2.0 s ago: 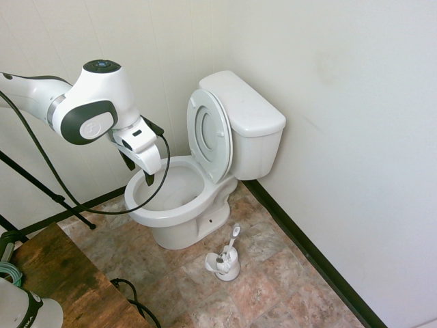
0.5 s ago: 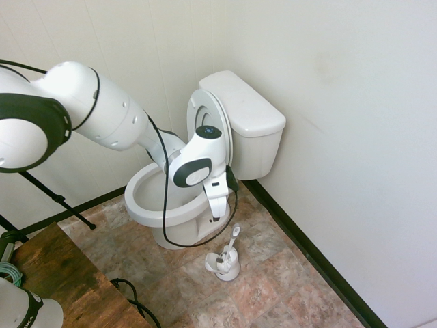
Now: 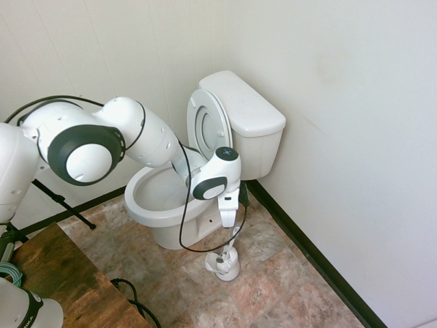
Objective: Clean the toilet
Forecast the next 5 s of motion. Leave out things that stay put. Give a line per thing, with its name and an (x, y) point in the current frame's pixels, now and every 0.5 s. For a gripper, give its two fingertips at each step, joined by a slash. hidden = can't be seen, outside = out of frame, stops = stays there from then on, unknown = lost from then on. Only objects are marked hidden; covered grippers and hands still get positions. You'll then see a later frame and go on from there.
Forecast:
white toilet brush: (228, 250) (228, 250) (228, 250) (228, 250) (228, 251) (226, 253) (223, 256) (217, 258) (214, 254) (197, 226) (173, 192)
robot gripper: (227, 228)/(225, 213) (233, 235)/(232, 219) (238, 239)/(237, 224) (237, 237)/(236, 227) (235, 237)/(233, 231) (231, 242)/(230, 237) (223, 248)/(222, 244) (210, 252)/(210, 248) (204, 244)/(203, 240) (183, 210)/(182, 206) (152, 170)/(152, 166)

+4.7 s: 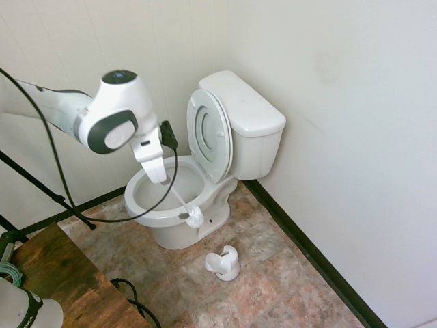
white toilet brush: (183, 204) (164, 182) (167, 177) (172, 173) (178, 175) (185, 178) (180, 178) (170, 182) (167, 188) (174, 191) (182, 188)
robot gripper: (166, 183)/(165, 179) (140, 158)/(140, 155) (146, 156)/(146, 153) (155, 155)/(154, 152) (161, 156)/(160, 153) (168, 157)/(167, 154) (163, 157)/(163, 154) (148, 163)/(149, 160) (143, 171)/(144, 168) (154, 176)/(153, 174) (165, 174)/(165, 171)

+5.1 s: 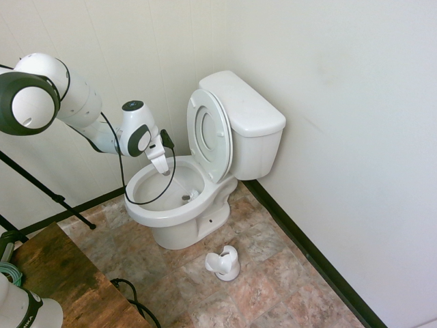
white toilet brush: (182, 188) (176, 182) (174, 176) (173, 170) (179, 173) (204, 202) (215, 222) (221, 233) (225, 238) (225, 239) (220, 243)
robot gripper: (166, 173)/(165, 170) (161, 164)/(160, 161) (157, 155)/(156, 152) (152, 146)/(153, 142) (158, 146)/(159, 141) (191, 178)/(191, 174) (210, 202)/(209, 198) (220, 215)/(219, 211) (225, 220)/(224, 216) (224, 225)/(223, 221) (215, 232)/(214, 228)

